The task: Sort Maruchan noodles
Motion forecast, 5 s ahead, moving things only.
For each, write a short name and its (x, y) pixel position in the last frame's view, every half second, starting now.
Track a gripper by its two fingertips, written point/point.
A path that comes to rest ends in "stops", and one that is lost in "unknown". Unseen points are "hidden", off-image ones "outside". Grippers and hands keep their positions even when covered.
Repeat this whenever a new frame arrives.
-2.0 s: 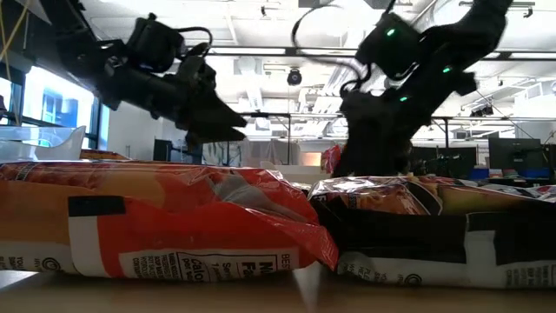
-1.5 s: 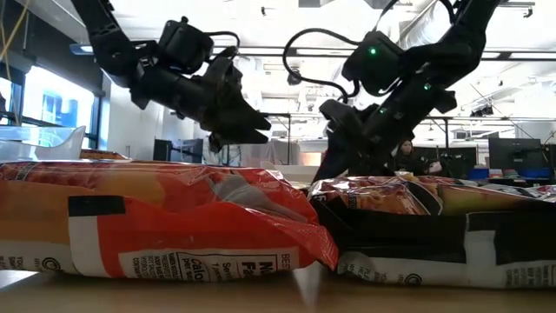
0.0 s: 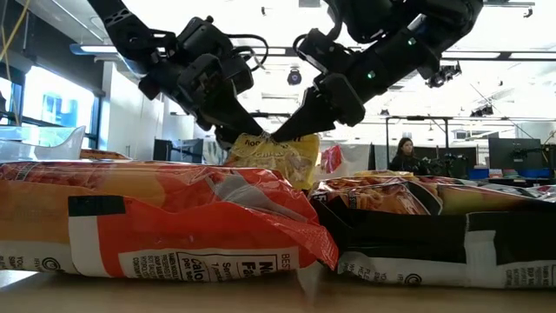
yellow noodle packet: (274, 162) (279, 158) (284, 154) (293, 140) (300, 131) (303, 99) (299, 84) (293, 58) stops
robot's left gripper: (265, 147)/(260, 133) (261, 142)/(258, 139) (262, 136)/(262, 136) (274, 121)/(274, 121) (278, 118)/(278, 118) (281, 90)/(281, 90) (281, 77)/(281, 77) (278, 63)/(278, 63) (277, 63)/(277, 63) (276, 68)/(276, 67) (266, 69)/(266, 63)
robot's right gripper: (275, 137)/(275, 137) (271, 130)/(272, 130) (314, 106)/(319, 108) (352, 95)/(356, 109) (346, 103)/(354, 113) (327, 97)/(330, 79) (310, 101)/(309, 79) (301, 67)/(302, 43) (299, 53)/(300, 29) (301, 62)/(302, 47) (304, 59)/(306, 46)

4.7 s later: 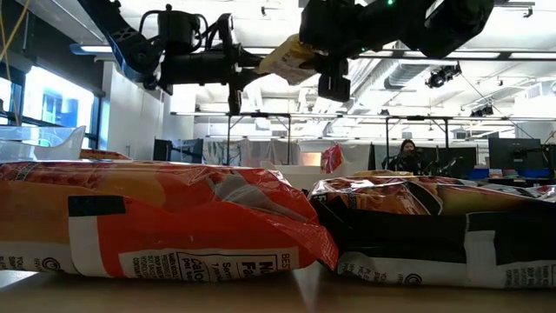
yellow noodle packet: (293, 59) (290, 53) (286, 50) (281, 47) (276, 43) (275, 36) (273, 31) (263, 47) (252, 62) (246, 58) (219, 52)
robot's left gripper: (276, 68)/(276, 64) (263, 65)/(263, 58) (244, 72)/(244, 67) (250, 63)/(248, 55) (254, 54)/(252, 42) (262, 33)/(260, 19) (266, 29)/(265, 23) (260, 45)/(259, 39) (244, 56)/(242, 51) (234, 41)/(234, 40) (216, 45)/(215, 44)
robot's right gripper: (302, 62)/(303, 49) (304, 57)/(308, 46) (297, 70)/(303, 65) (285, 54)/(290, 55) (286, 39)/(289, 43) (285, 30)/(288, 35) (285, 26)/(289, 32) (283, 44)/(290, 52) (287, 81)/(290, 83) (290, 89)/(291, 90) (301, 86)/(301, 87)

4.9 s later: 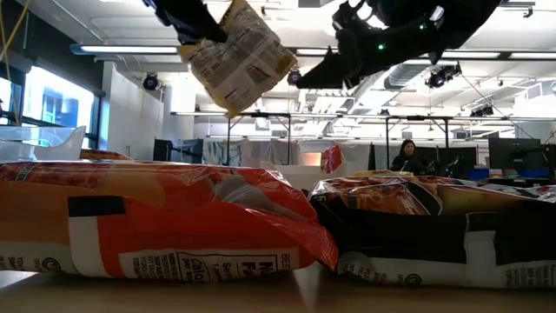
yellow noodle packet: (238, 58) (142, 26) (65, 0) hidden hidden hidden hidden hidden hidden hidden hidden
robot's left gripper: (224, 44)/(224, 43) (164, 13)/(163, 11) outside outside outside outside outside outside outside outside outside
robot's right gripper: (296, 84)/(297, 85) (302, 99)/(303, 99) stops

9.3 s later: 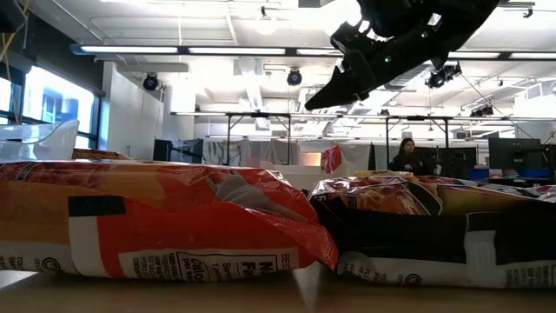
red noodle packet: (96, 160) (96, 160) (96, 160) (96, 160) (96, 160) (96, 160) (96, 160) (95, 160) (94, 160) (108, 155) (144, 144)
robot's left gripper: outside outside outside (211, 52)/(211, 52) (202, 91)/(202, 91) (156, 133)/(161, 127) (89, 144)/(106, 135) (69, 165)/(95, 155) (88, 177)/(108, 164) (115, 161)/(116, 159) (160, 119)/(160, 119)
robot's right gripper: (305, 107)/(306, 107) (305, 106)/(306, 107) (301, 110)/(301, 111) (286, 119)/(286, 120) (306, 128)/(306, 128) (312, 112)/(312, 112) (317, 112)/(317, 112) (318, 114)/(318, 114) (317, 114)/(317, 114) (316, 112)/(316, 112) (277, 96)/(278, 108)

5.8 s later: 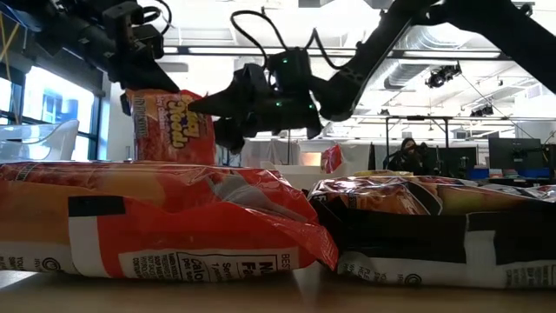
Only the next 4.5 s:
red noodle packet: (172, 130) (156, 162) hidden hidden hidden hidden hidden hidden (143, 173) (140, 172)
robot's left gripper: (178, 92)/(178, 92) (183, 86)/(183, 86) (165, 118)/(165, 113) (154, 144)/(148, 139) (150, 172)/(143, 177) (161, 163)/(161, 163) (185, 149)/(185, 149) (187, 181)/(191, 175) (187, 202)/(188, 198) (184, 199)/(184, 198)
robot's right gripper: (191, 105)/(188, 126) (176, 117)/(177, 136) (176, 135)/(178, 145) (212, 136)/(214, 142) (216, 136)/(218, 140) (221, 146)/(226, 155) (242, 151)/(245, 161) (272, 142)/(271, 150) stops

